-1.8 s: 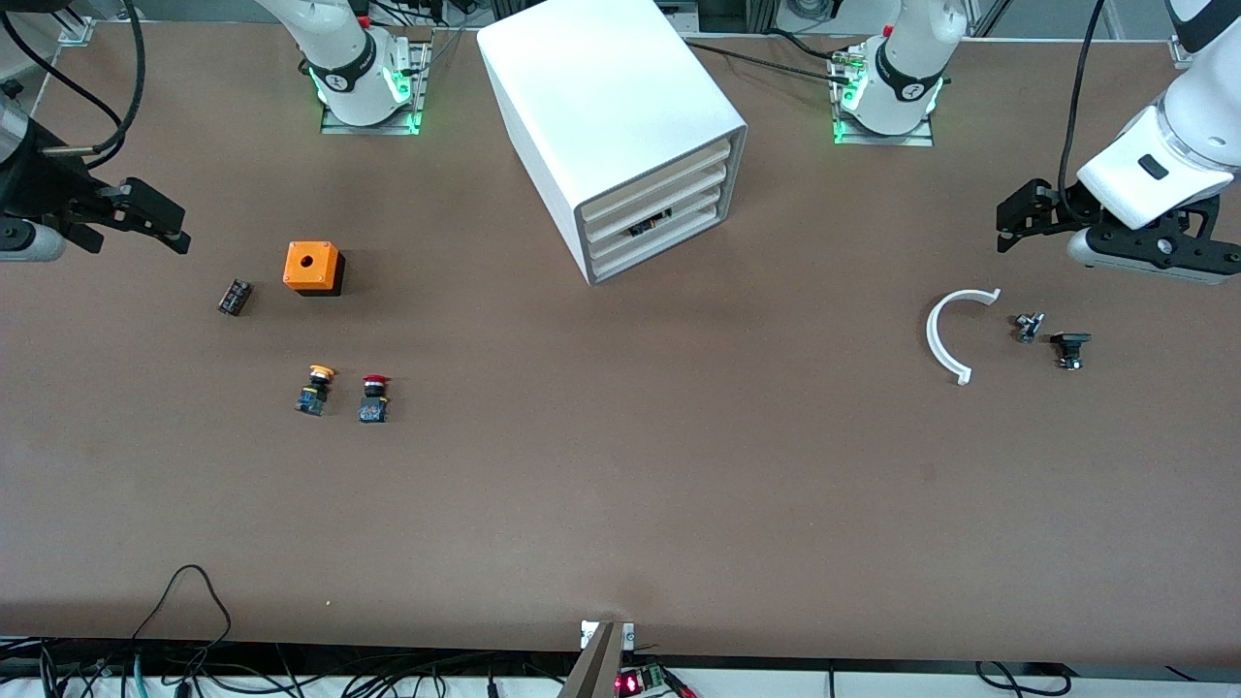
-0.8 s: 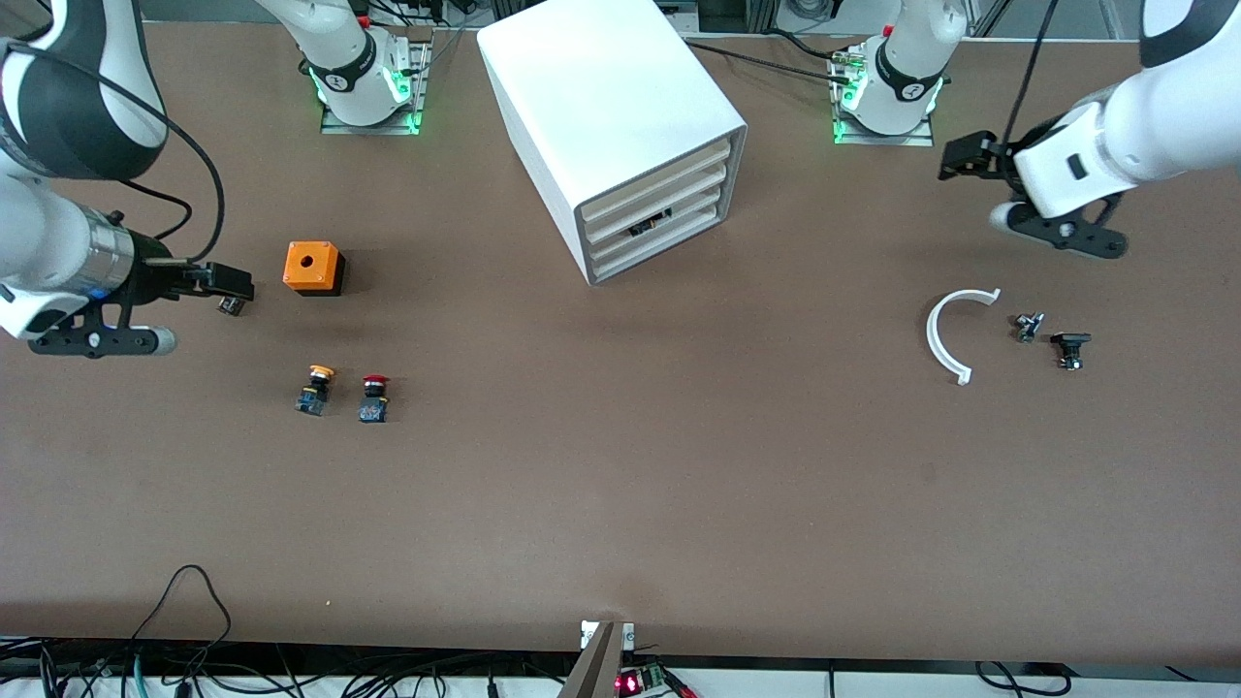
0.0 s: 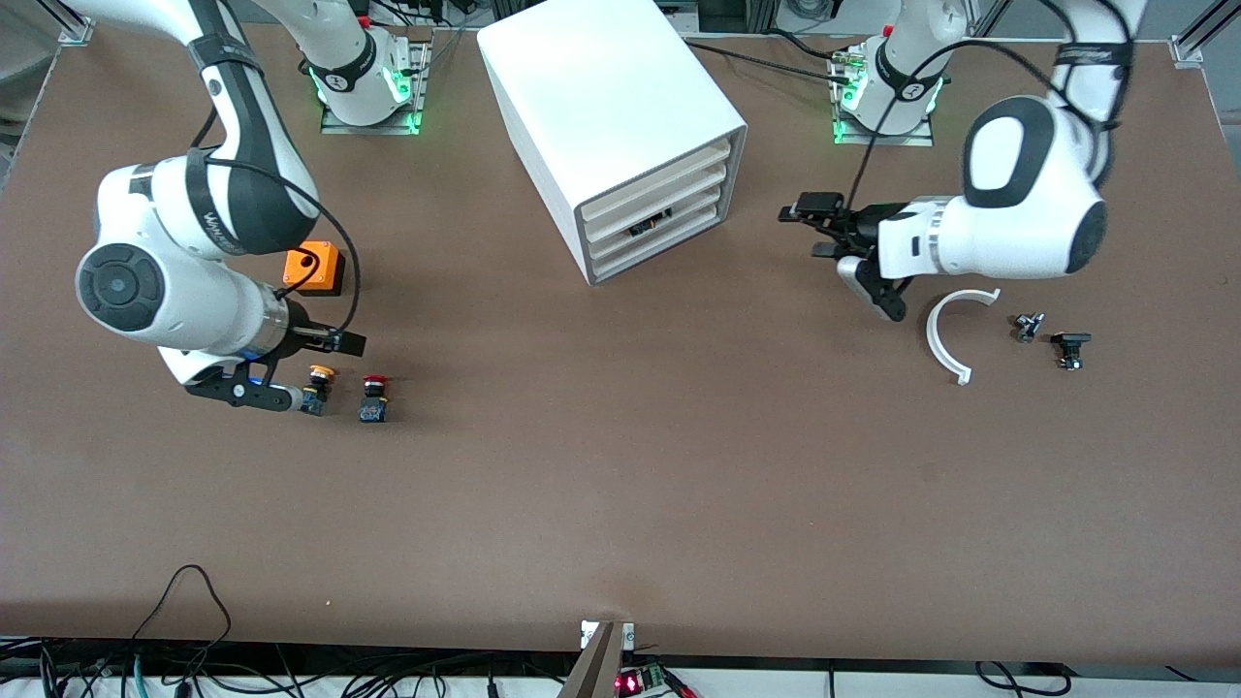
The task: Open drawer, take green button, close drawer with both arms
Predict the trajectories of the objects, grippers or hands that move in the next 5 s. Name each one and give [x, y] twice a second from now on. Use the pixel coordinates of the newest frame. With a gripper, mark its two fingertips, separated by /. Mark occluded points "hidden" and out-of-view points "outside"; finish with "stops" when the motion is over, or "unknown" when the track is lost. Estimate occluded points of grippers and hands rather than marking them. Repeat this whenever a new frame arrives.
green push button: [650, 223] [650, 223] [650, 223] [650, 223] [654, 229] [658, 235] [679, 273] [690, 288] [692, 291] stops
white drawer: [630, 194] [630, 194] [630, 194] [630, 194] [633, 198] [635, 202] [657, 235] [666, 247] [669, 250] stops
robot's left gripper: [782, 216]/[812, 248] [740, 225]/[754, 257] [702, 217]/[707, 238] [696, 203]/[697, 216] [687, 202]/[688, 208] [693, 214]/[693, 218] [720, 262]/[721, 266] [729, 278]/[731, 287] [753, 281]/[760, 302] [800, 274]/[815, 291] [857, 266]/[886, 282]
robot's right gripper: [294, 335]/[354, 347] [340, 330]/[395, 352] [375, 331]/[427, 358] [395, 340]/[445, 370] [457, 343]/[503, 381] [522, 329]/[563, 373] [587, 309]/[624, 353] [637, 291]/[670, 333] [657, 285]/[685, 326] [665, 291]/[689, 328] [674, 301]/[685, 318]

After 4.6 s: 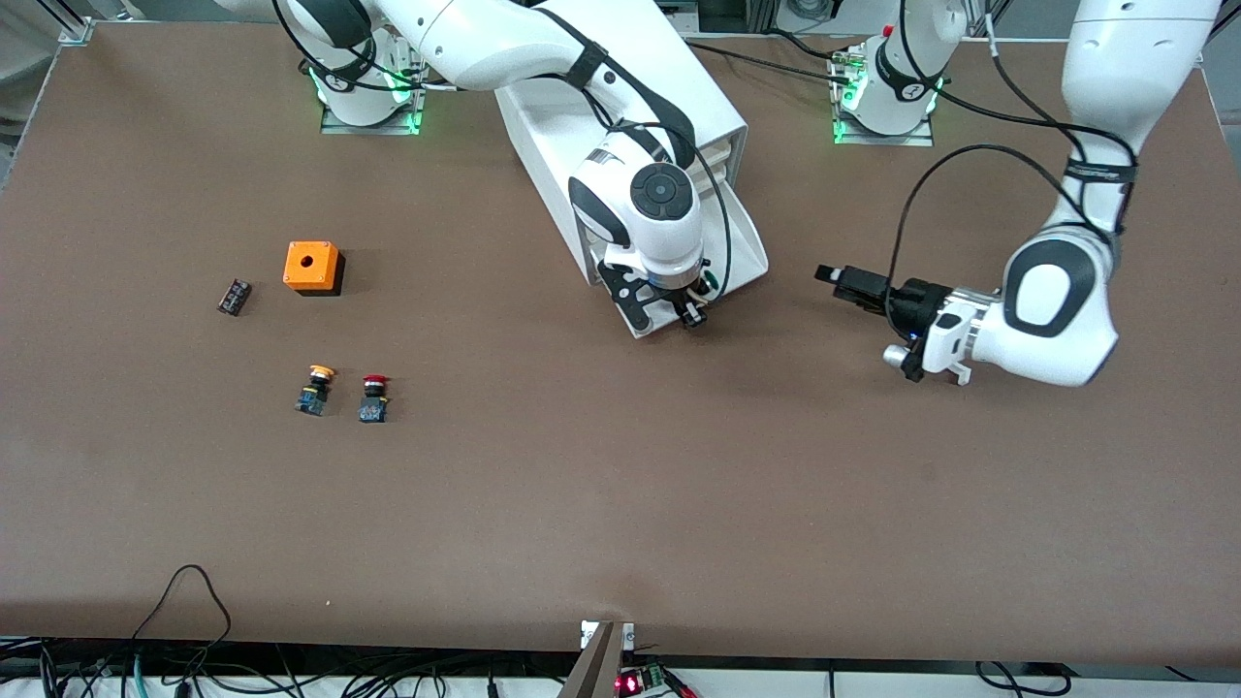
green push button: [694, 293] [697, 295] [663, 308] [549, 343] [448, 369] [412, 397] stops
white drawer: [671, 252] [675, 256] [675, 256] [675, 256] [675, 256] [675, 256] [675, 256] [667, 244] [638, 205] [630, 194] [630, 194]
robot's left gripper: [815, 272]/[831, 289] [862, 264]/[894, 280] [879, 268]/[933, 284] [906, 314]/[977, 328] [827, 357]/[889, 349] [737, 363]/[786, 341] [705, 342]/[749, 321] [683, 319]/[728, 299] [643, 274]/[688, 255] [633, 252]/[678, 234] [636, 253]/[682, 235]
robot's right gripper: [668, 295]/[687, 325] [673, 299]/[685, 317] [639, 314]/[655, 330] [520, 365]/[544, 375] [432, 399]/[458, 399] [400, 424]/[423, 421] [404, 419]/[425, 416] [361, 431]/[413, 428] [266, 406]/[325, 409] [202, 324]/[268, 329] [151, 238]/[222, 244]

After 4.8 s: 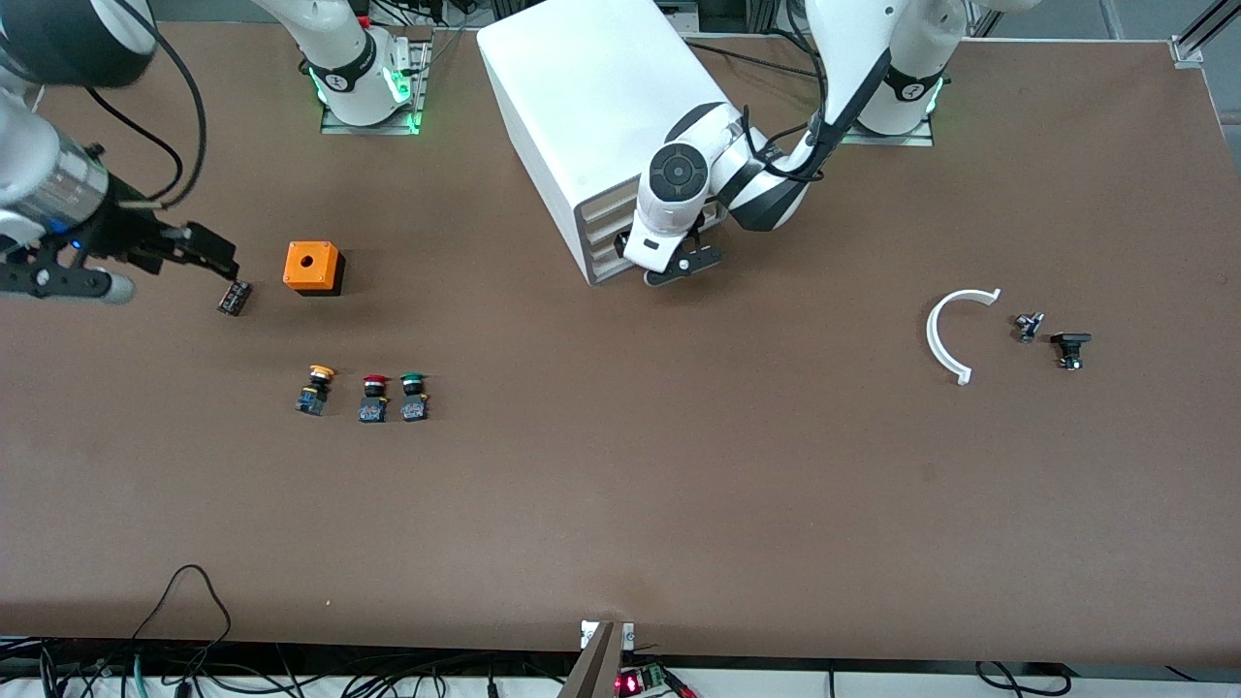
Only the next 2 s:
robot's left gripper: [633, 250]/[678, 232] [670, 266]/[722, 250] [767, 286]/[833, 281] [898, 284]/[974, 294] [1010, 264]/[1091, 282]
robot's right gripper: [163, 270]/[233, 276] [152, 230]/[223, 237] [133, 259]/[207, 268] [129, 262]/[205, 268] [120, 258]/[197, 264]

